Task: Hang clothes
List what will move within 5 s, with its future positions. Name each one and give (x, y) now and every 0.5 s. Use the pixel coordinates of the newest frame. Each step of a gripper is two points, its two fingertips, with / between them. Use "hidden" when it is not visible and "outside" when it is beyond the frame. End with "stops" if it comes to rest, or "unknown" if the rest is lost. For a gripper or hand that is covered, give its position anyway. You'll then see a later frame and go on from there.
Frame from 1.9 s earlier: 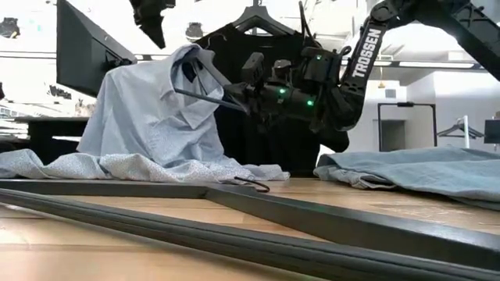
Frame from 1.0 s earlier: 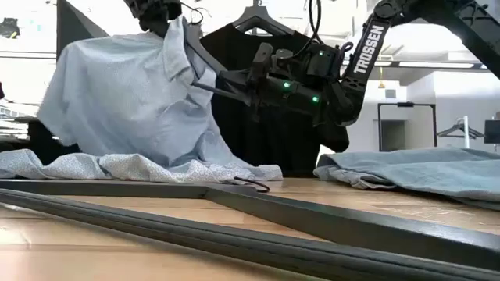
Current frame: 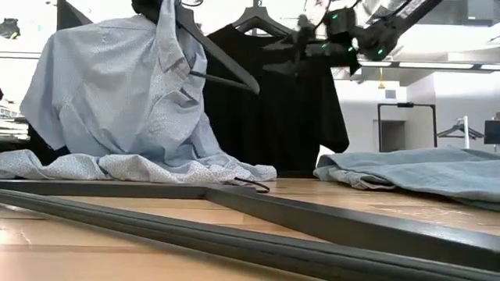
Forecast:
light blue shirt: (130, 103) (136, 100) (136, 99) (134, 100) (135, 98) (140, 96) (137, 94) (137, 94) (135, 94) (145, 94) (155, 94)
black hanger: (166, 47) (183, 24) (184, 18) (179, 24) (177, 27) (178, 28) (172, 25) (172, 25) (170, 25) (175, 21) (180, 17)
left gripper: (169, 27)/(177, 23) outside outside (170, 8)/(178, 5) (171, 8)/(179, 5) (173, 9)/(181, 6) (169, 5)/(176, 2) (167, 3)/(174, 2) (166, 4)/(173, 2) (174, 10)/(181, 7) (182, 15)/(189, 12)
right gripper: (262, 48)/(262, 68) (235, 45)/(233, 67) (215, 49)/(217, 70) (218, 66)/(220, 76) (225, 77)/(228, 82) (236, 83)/(238, 88) (238, 86)/(241, 91) (241, 87)/(243, 92) (241, 89)/(243, 94) (248, 74)/(250, 79) (255, 60)/(257, 65)

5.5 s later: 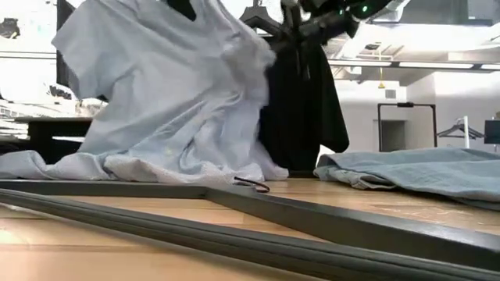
light blue shirt: (166, 94) (181, 94) (203, 90) (206, 85) (206, 84) (204, 83) (202, 82) (204, 82) (215, 84) (217, 82) (219, 81)
black hanger: (184, 12) (195, 9) hidden hidden hidden hidden hidden hidden (227, 2) hidden hidden
left gripper: (191, 21)/(196, 18) (201, 18)/(206, 15) outside outside outside outside outside outside outside outside outside
right gripper: (262, 45)/(264, 50) (251, 16)/(253, 21) (248, 0)/(251, 4) outside outside outside outside outside (280, 0)/(283, 2) outside outside

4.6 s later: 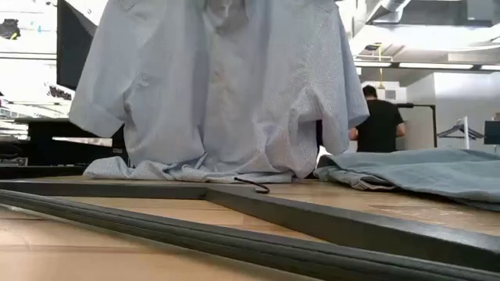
light blue shirt: (217, 82) (220, 82) (226, 86) (224, 90) (216, 92) (235, 103) (248, 106) (247, 106) (247, 106) (249, 104) (251, 101)
black hanger: hidden hidden (235, 5) (235, 11) (232, 10) (246, 28) (254, 33) stops
left gripper: outside outside outside outside outside (186, 1)/(184, 0) (185, 6)/(180, 0) (182, 48)/(185, 40) (187, 66)/(191, 56) (191, 59)/(195, 48) (192, 61)/(195, 51)
right gripper: outside outside (292, 6)/(294, 8) (283, 13)/(285, 17) (267, 10)/(269, 13) (273, 32)/(275, 36) (288, 44)/(291, 47) (323, 34)/(332, 46) (257, 91)/(267, 105) (287, 132)/(298, 141) (297, 124)/(311, 138)

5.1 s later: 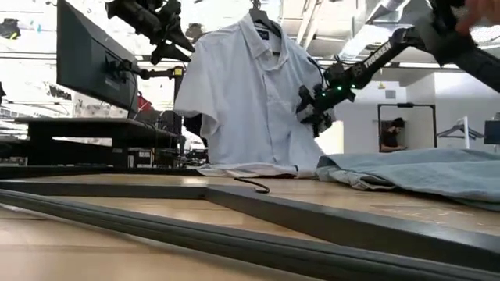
light blue shirt: (252, 100) (239, 98) (256, 98) stops
black hanger: (227, 219) (227, 219) (227, 219) (227, 219) (227, 219) (227, 219) (227, 219) (227, 219) (227, 161) (227, 90) (227, 18)
left gripper: (191, 62)/(195, 52) (195, 46)/(198, 35) (199, 37)/(200, 27) (178, 42)/(182, 35) (157, 48)/(163, 44) (126, 86)/(138, 74) (68, 153)/(91, 150) (70, 190)/(92, 182) (102, 153)/(119, 145) (137, 101)/(149, 94) (173, 48)/(178, 43)
right gripper: (298, 120)/(312, 136) (275, 110)/(281, 122) (295, 21)/(298, 38) (337, 26)/(347, 36) (380, 32)/(396, 33) (390, 54)/(402, 76) (355, 69)/(380, 105) (398, 116)/(428, 152) (384, 96)/(412, 120) (351, 58)/(376, 66) (318, 19)/(339, 13)

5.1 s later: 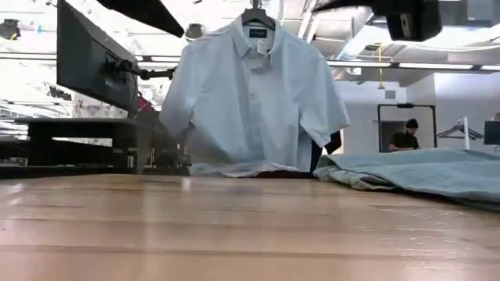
black hanger: (227, 4) (188, 121) (166, 192) stops
blue jeans: (422, 173) (422, 173) (422, 173) (422, 173) (422, 173) (422, 173) (422, 173) (422, 173) (419, 166) (421, 161) (430, 166)
left gripper: (180, 37)/(184, 33) (194, 75)/(200, 66) (211, 103)/(219, 93) (232, 119)/(239, 109) (247, 132)/(253, 122) (237, 130)/(242, 121) (237, 130)/(242, 121) (238, 129)/(242, 120) (248, 114)/(252, 106) (257, 103)/(261, 94) (259, 104)/(263, 94)
right gripper: (311, 12)/(332, 2) (355, 33)/(369, 43) (382, 58)/(394, 77) (384, 91)/(399, 103) (380, 120)/(398, 127) (359, 140)/(382, 147) (381, 179)/(401, 180) (389, 172)/(401, 172) (385, 127)/(390, 125) (409, 96)/(414, 94) (451, 112)/(458, 110)

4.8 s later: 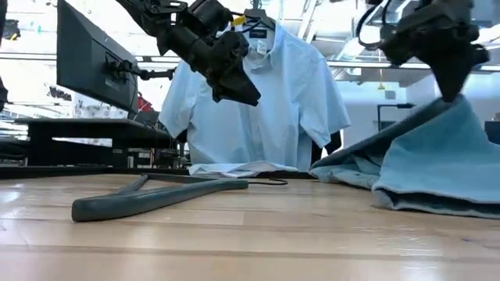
blue jeans: (428, 164) (427, 165) (426, 165) (425, 162) (422, 158) (422, 158) (422, 158) (422, 158) (424, 165) (424, 171) (422, 174)
left gripper: (256, 106)/(261, 97) (267, 94)/(271, 83) (277, 85)/(282, 70) (292, 70)/(296, 52) (316, 75)/(322, 56) (339, 127)/(348, 109) (342, 155)/(352, 141) (350, 155)/(360, 142) (388, 174)/(397, 163) (382, 165)/(392, 154) (355, 123)/(365, 110)
right gripper: (446, 102)/(452, 101) (461, 102)/(470, 100) outside outside outside outside (460, 146)/(488, 156) (473, 148)/(497, 158) outside outside outside

